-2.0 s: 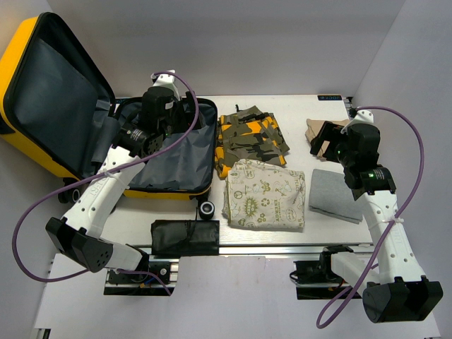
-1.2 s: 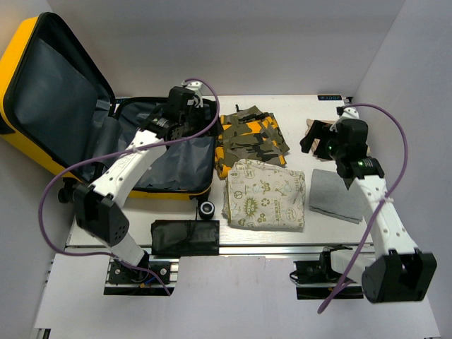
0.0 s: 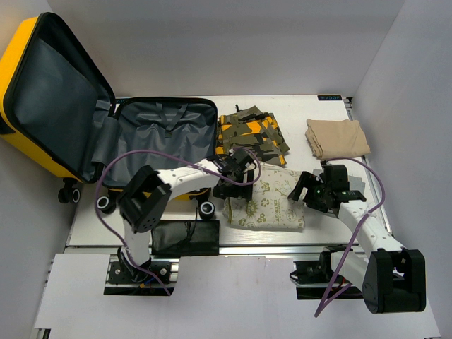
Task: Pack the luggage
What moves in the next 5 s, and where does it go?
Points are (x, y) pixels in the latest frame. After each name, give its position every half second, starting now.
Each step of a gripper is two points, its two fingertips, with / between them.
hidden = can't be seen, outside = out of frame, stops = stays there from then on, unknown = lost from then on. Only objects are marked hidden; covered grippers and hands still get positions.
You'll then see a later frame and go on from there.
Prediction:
cream cloth with green print: (265, 195) (266, 196) (271, 183) (244, 126) (198, 118) (181, 128) (179, 133) stops
orange and green camouflage garment: (250, 143) (250, 143) (250, 143) (250, 143) (250, 143) (250, 143) (250, 143) (250, 143) (250, 143) (249, 146) (258, 165)
robot's left gripper: (225, 198)/(247, 200) (235, 200)/(246, 200) (249, 192)/(251, 192) (234, 123)/(237, 124) (160, 107)/(163, 107) (158, 133)/(160, 133) (153, 136)/(158, 135) (140, 115)/(162, 109) (161, 124)/(181, 119) (164, 127)/(183, 124) (167, 124)/(186, 120)
robot's right gripper: (289, 196)/(307, 204) (287, 196)/(299, 201) (290, 187)/(290, 187) (268, 128)/(268, 128) (201, 112)/(201, 112) (203, 133)/(203, 133) (195, 132)/(205, 133) (199, 109)/(218, 111) (247, 123)/(265, 126) (249, 145)/(267, 146) (259, 173)/(278, 176)

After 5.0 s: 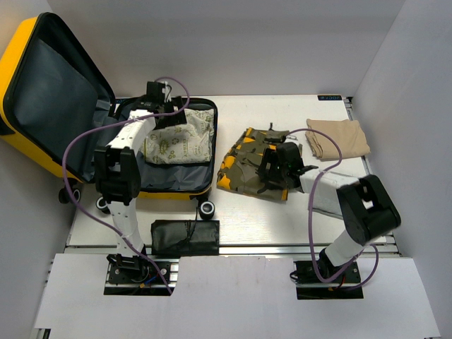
orange and green camouflage garment: (258, 165) (260, 177) (260, 177) (260, 177) (259, 176) (258, 175) (258, 166) (244, 138) (205, 125) (186, 140) (179, 145)
robot's left gripper: (166, 127)/(186, 123) (204, 128)/(225, 130) (231, 179)/(251, 184) (241, 156)/(260, 163) (232, 157)/(251, 164) (241, 162)/(247, 164) (247, 159)/(247, 159) (241, 115)/(241, 115) (172, 121)/(172, 121) (158, 140)/(158, 140) (160, 141)/(161, 141)
robot's right gripper: (259, 170)/(277, 173) (266, 172)/(287, 173) (285, 169)/(305, 173) (281, 190)/(299, 197) (276, 181)/(293, 189) (276, 179)/(283, 183) (276, 177)/(279, 177) (271, 134)/(274, 134) (208, 126)/(211, 126) (195, 143)/(198, 143) (196, 141)/(203, 141)

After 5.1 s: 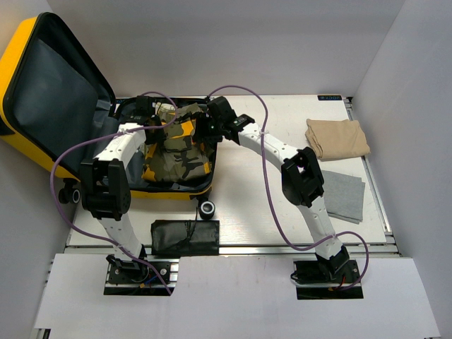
folded tan cloth: (337, 138) (337, 138) (337, 138) (337, 138) (337, 138) (331, 140) (301, 151) (274, 174) (273, 175) (273, 175) (272, 166)
robot's left gripper: (157, 141)/(164, 140) (147, 127)/(168, 121) (167, 126)/(186, 121) (169, 121)/(188, 116) (162, 99)/(183, 95) (170, 125)/(191, 122) (176, 122)/(196, 119) (228, 151)/(246, 153) (237, 186)/(257, 188) (241, 189)/(261, 187) (255, 179)/(255, 179)
robot's right gripper: (194, 140)/(204, 140) (195, 119)/(212, 118) (187, 129)/(204, 122) (190, 123)/(208, 115) (272, 97)/(293, 97) (319, 139)/(338, 144) (286, 151)/(304, 153) (260, 164)/(279, 169) (277, 157)/(295, 156) (279, 164)/(296, 163) (282, 170)/(283, 170)

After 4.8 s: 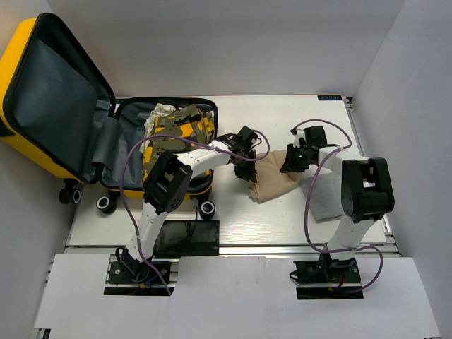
folded tan cloth: (274, 175) (269, 153) (227, 117) (186, 119) (184, 122) (184, 122) (185, 123) (186, 122) (186, 121) (188, 125) (189, 125)
robot's left gripper: (255, 181)/(255, 181) (253, 156)/(253, 156) (200, 109)/(201, 109) (169, 111)/(169, 111) (160, 119)/(169, 118) (147, 105)/(167, 100) (163, 111)/(182, 105) (172, 123)/(188, 116) (167, 100)/(185, 95) (198, 130)/(215, 128) (200, 126)/(217, 125)
robot's right gripper: (282, 170)/(284, 170) (274, 150)/(276, 150) (229, 115)/(230, 115) (197, 122)/(198, 122) (193, 126)/(199, 126) (199, 98)/(217, 98) (185, 124)/(200, 123) (195, 119)/(213, 118) (215, 107)/(235, 107) (278, 129)/(298, 137) (305, 150)/(325, 161)

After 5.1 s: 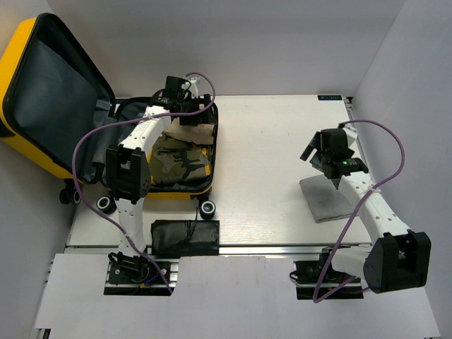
folded gray cloth: (332, 196) (332, 196) (323, 190) (294, 185) (288, 184) (288, 184) (287, 181) (286, 178) (284, 174) (250, 162) (215, 163)
robot's left gripper: (198, 124)/(216, 122) (182, 105)/(202, 103) (191, 112)/(210, 111) (199, 98)/(218, 98) (259, 144)/(275, 150) (251, 185)/(268, 187) (260, 181)/(271, 181) (267, 176)/(267, 176) (268, 164)/(268, 164) (239, 137)/(239, 137) (179, 140)/(179, 140)
robot's right gripper: (307, 155)/(326, 166) (308, 182)/(328, 193) (290, 185)/(310, 191) (264, 175)/(284, 176) (298, 184)/(317, 195) (296, 167)/(316, 169) (298, 170)/(316, 171) (295, 175)/(298, 175) (295, 166)/(296, 166) (260, 148)/(261, 147) (208, 150)/(209, 150)

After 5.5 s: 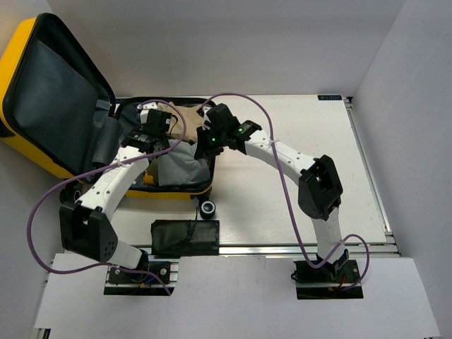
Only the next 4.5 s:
black leather pouch: (185, 237) (185, 237) (185, 237) (185, 237) (185, 237) (185, 237) (185, 237) (184, 237) (184, 237) (229, 230)
robot's left gripper: (159, 149)/(159, 149) (166, 148)/(166, 148) (153, 143)/(172, 138) (165, 133)/(187, 127) (178, 142)/(197, 136) (158, 132)/(180, 124) (136, 204)/(158, 190) (141, 213)/(161, 198) (139, 212)/(159, 196) (152, 203)/(172, 190)
robot's right gripper: (196, 158)/(196, 157) (206, 149)/(206, 149) (196, 147)/(215, 143) (188, 153)/(203, 146) (189, 154)/(204, 146) (204, 168)/(219, 156) (214, 238)/(229, 225) (207, 238)/(218, 232) (216, 234)/(216, 234) (263, 217)/(263, 217)

